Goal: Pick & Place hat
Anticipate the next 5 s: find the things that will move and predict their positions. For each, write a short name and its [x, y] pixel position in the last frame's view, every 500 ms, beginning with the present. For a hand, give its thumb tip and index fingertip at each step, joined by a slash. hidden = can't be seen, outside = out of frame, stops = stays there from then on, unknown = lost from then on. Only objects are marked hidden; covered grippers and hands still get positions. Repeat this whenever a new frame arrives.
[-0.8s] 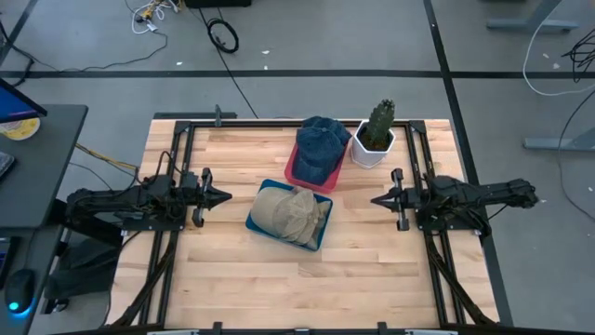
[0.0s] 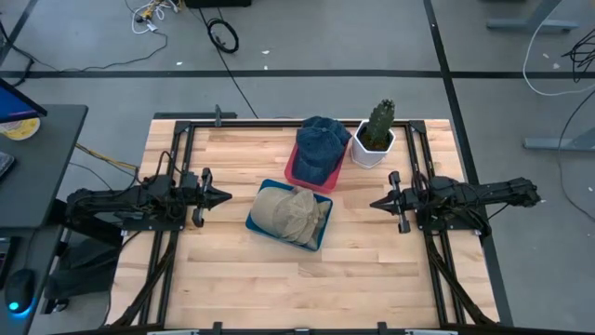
human hand: outside outside outside outside outside outside [0, 320]/[6, 304] [0, 294]/[9, 277] stops

